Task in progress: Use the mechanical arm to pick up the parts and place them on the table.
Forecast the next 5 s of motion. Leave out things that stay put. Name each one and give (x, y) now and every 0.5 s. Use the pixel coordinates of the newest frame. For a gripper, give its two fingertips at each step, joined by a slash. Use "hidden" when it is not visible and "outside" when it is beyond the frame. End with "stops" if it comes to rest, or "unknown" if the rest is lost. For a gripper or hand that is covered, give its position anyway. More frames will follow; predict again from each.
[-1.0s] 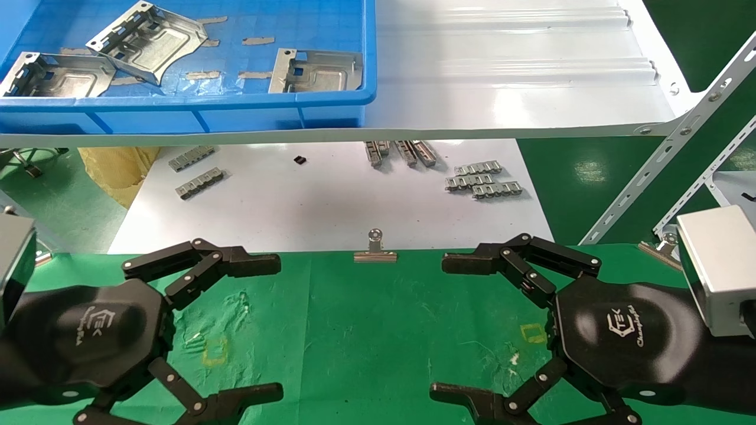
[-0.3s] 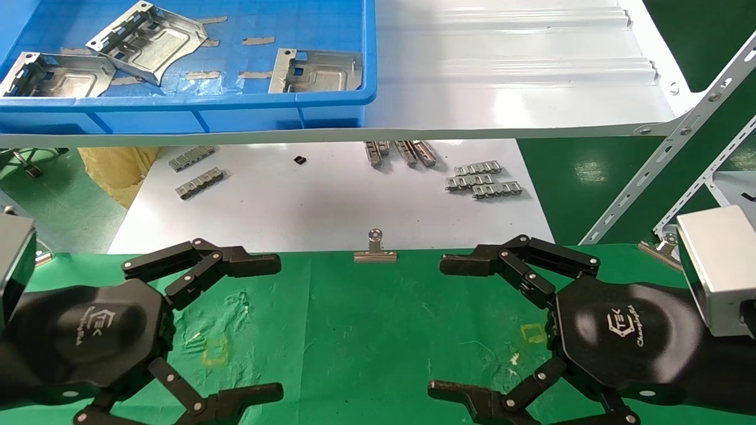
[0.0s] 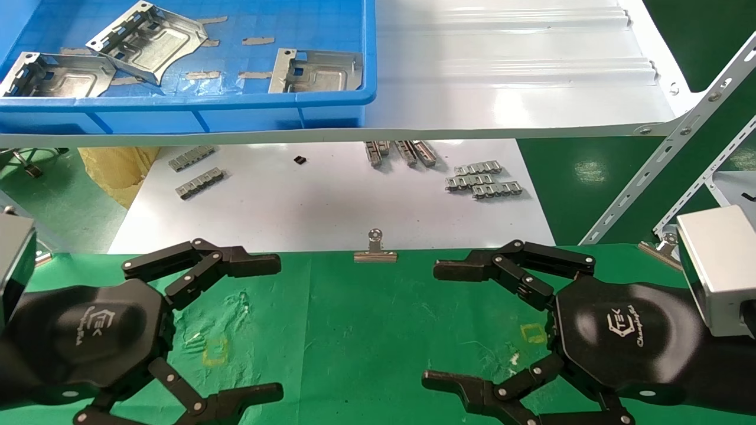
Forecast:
stamped metal bracket: (148, 41) (148, 41) (148, 41) (148, 41) (148, 41) (148, 41) (150, 23) (153, 4) (206, 22) (209, 142) (205, 222)
robot's left gripper: (283, 368)/(279, 265) (283, 368)/(279, 265) (283, 308)/(274, 215) (240, 38)/outside (159, 21)/outside (139, 28)/(94, 4) (131, 19)/(105, 6) outside outside (203, 38)/(199, 27) (206, 205)/(205, 194)
robot's right gripper: (477, 367)/(476, 278) (466, 347)/(467, 292) (461, 326)/(461, 308) (460, 319)/(460, 314) (460, 321)/(461, 313) (462, 333)/(463, 302) (471, 357)/(471, 284) (480, 372)/(479, 275) stops

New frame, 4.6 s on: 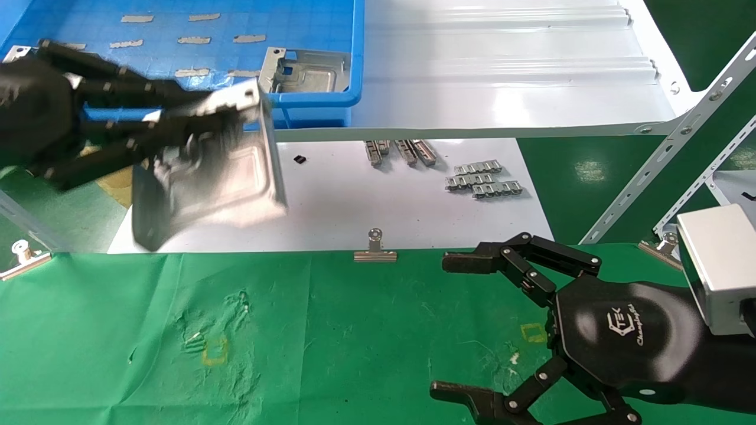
stamped metal bracket: (209, 166) (204, 236) (198, 306) (200, 336) (207, 340) stops
robot's left gripper: (204, 68)/(201, 57) (207, 233)/(207, 223) (208, 294)/(209, 285) (216, 305)/(217, 296) (224, 307)/(225, 291) (225, 330)/(225, 293) (239, 334)/(236, 279) (263, 329)/(257, 265) (278, 328)/(270, 255) (284, 346)/(277, 257) (283, 374)/(280, 267)

